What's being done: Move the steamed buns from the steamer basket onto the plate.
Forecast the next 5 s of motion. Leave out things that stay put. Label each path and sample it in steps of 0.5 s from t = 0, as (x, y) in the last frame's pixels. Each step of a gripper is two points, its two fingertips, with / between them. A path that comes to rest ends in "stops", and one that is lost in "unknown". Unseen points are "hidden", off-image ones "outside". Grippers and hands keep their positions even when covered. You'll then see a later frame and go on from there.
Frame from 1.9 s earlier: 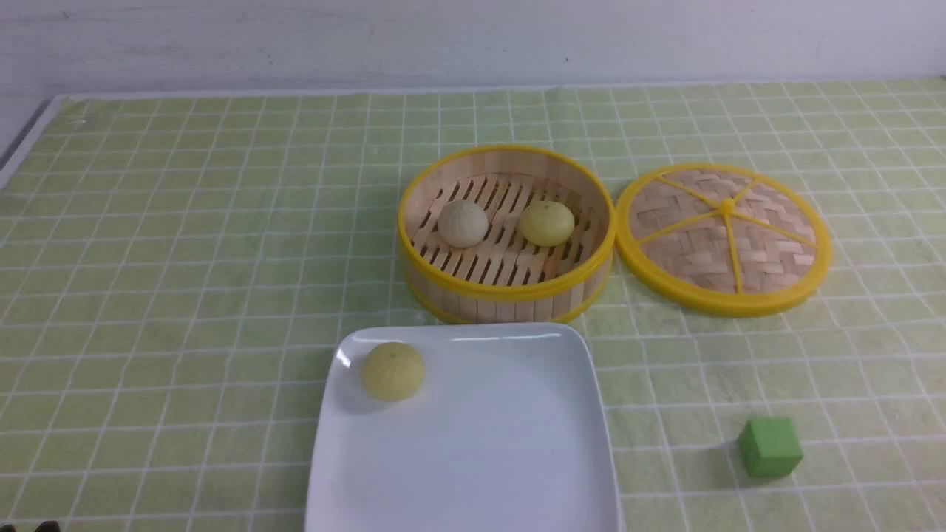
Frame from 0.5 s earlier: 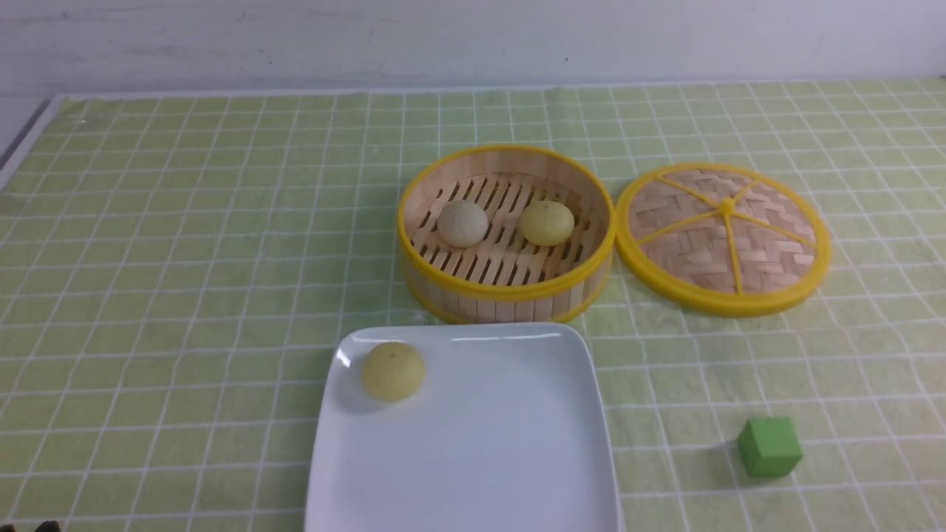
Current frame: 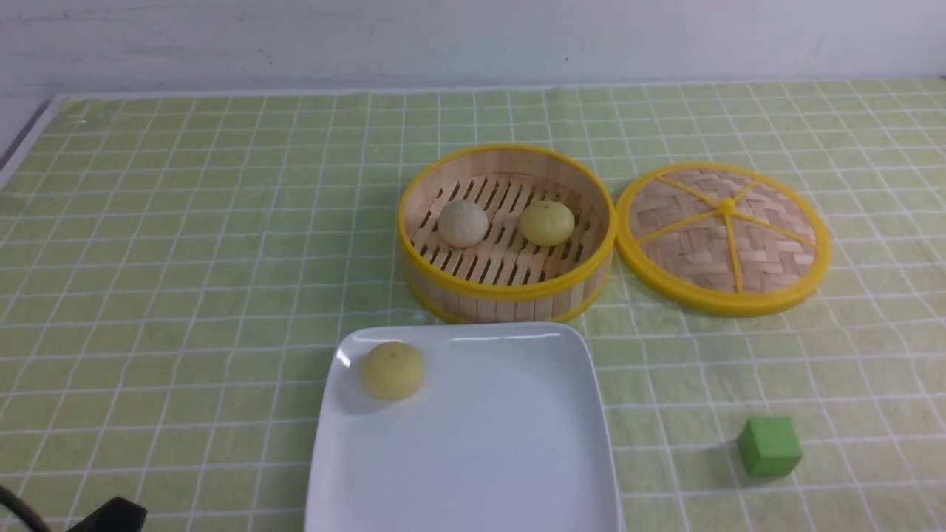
yellow steamed bun: (547, 223) (547, 223) (547, 223) (547, 223) (547, 223) (552, 254) (536, 380) (532, 409) stops
greyish-white steamed bun: (463, 223) (463, 223) (463, 223) (463, 223) (463, 223) (463, 223) (463, 223) (463, 223) (463, 223) (466, 225) (450, 175)
robot's left gripper: outside/(119, 515) (22, 427)/(22, 417) (125, 518)/(125, 518) (153, 491)/(156, 491) (149, 493)/(160, 489) (146, 494)/(161, 489) (134, 491)/(152, 486) (217, 434)/(233, 429) (427, 218)/(438, 217) (445, 216)/(479, 220) (435, 93)/(438, 93)
robot's right gripper: outside outside (911, 416)/(915, 416) (608, 256)/(639, 251) (541, 200)/(571, 189) (559, 192)/(561, 192) (509, 380)/(537, 375) (725, 269)/(726, 268) (831, 479)/(831, 479) (816, 474)/(817, 474) (831, 478)/(833, 477)

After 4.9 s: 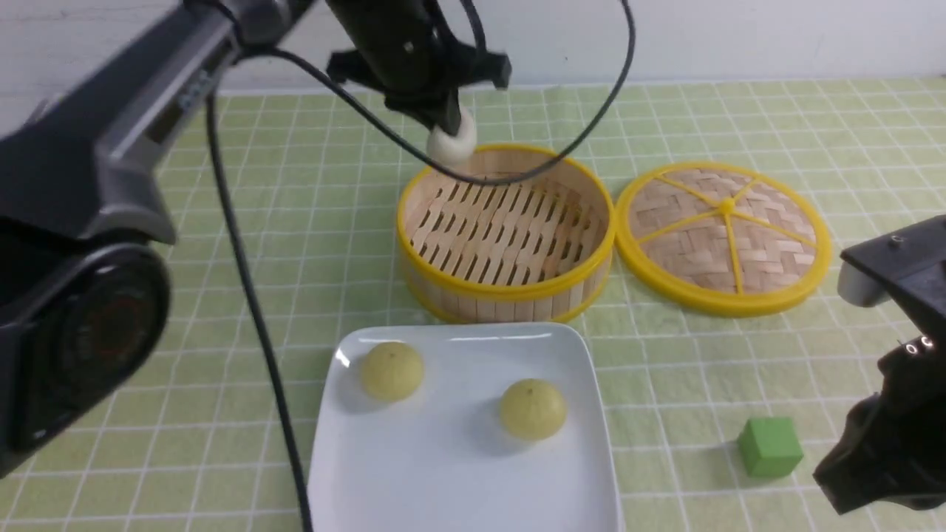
greyish-white steamed bun: (451, 137) (449, 327) (445, 443) stops
robot's left gripper: (450, 127)/(453, 128) (427, 403)/(432, 403) (417, 418)/(466, 431) (419, 420)/(458, 431) (425, 421)/(451, 429) (419, 417)/(445, 426) (386, 347)/(414, 358) (255, 385)/(255, 385) (237, 443)/(238, 443) (76, 473)/(79, 474) outside
robot's right gripper: (827, 481)/(829, 481) (810, 445)/(812, 444) outside (941, 400)/(942, 399) (940, 401)/(942, 399) outside outside stops

